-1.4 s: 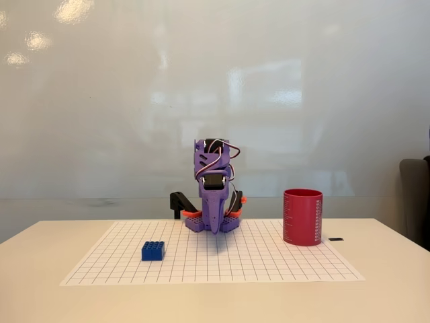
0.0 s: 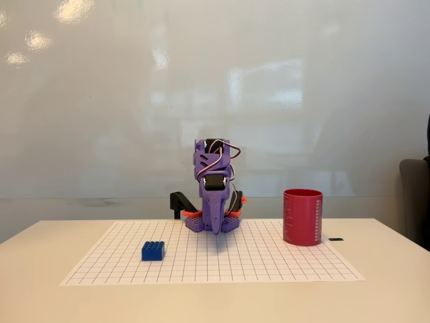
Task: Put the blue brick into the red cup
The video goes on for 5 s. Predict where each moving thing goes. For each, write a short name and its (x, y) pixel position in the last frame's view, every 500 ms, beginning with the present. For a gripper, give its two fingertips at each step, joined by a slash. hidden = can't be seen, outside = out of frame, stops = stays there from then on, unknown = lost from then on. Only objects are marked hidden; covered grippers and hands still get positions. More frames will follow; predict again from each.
blue brick: (153, 251) (153, 251) (153, 251) (153, 251) (153, 251) (153, 251) (155, 249) (156, 248) (158, 246) (163, 201) (167, 155)
gripper: (218, 236)/(218, 236) (218, 236)/(218, 236) (219, 215)/(219, 215) (196, 209)/(196, 209) (172, 229)/(172, 229) (164, 233)/(164, 233) (166, 228)/(112, 252) (175, 241)/(128, 267) (172, 251)/(161, 257) (146, 227)/(133, 228) (181, 167)/(174, 159)

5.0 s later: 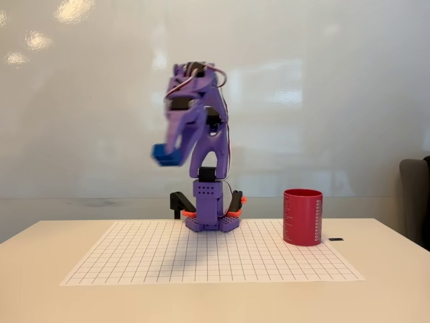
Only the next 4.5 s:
blue brick: (167, 155) (242, 161) (290, 171) (304, 174) hidden hidden hidden hidden hidden hidden
gripper: (181, 167)/(174, 159) (285, 152)/(292, 145) (291, 176)/(302, 173) (305, 180)/(316, 176) (301, 176)/(339, 165) (303, 181)/(321, 176) (305, 182)/(305, 182) (212, 146)/(212, 146) (206, 104)/(206, 104) (216, 198)/(216, 198)

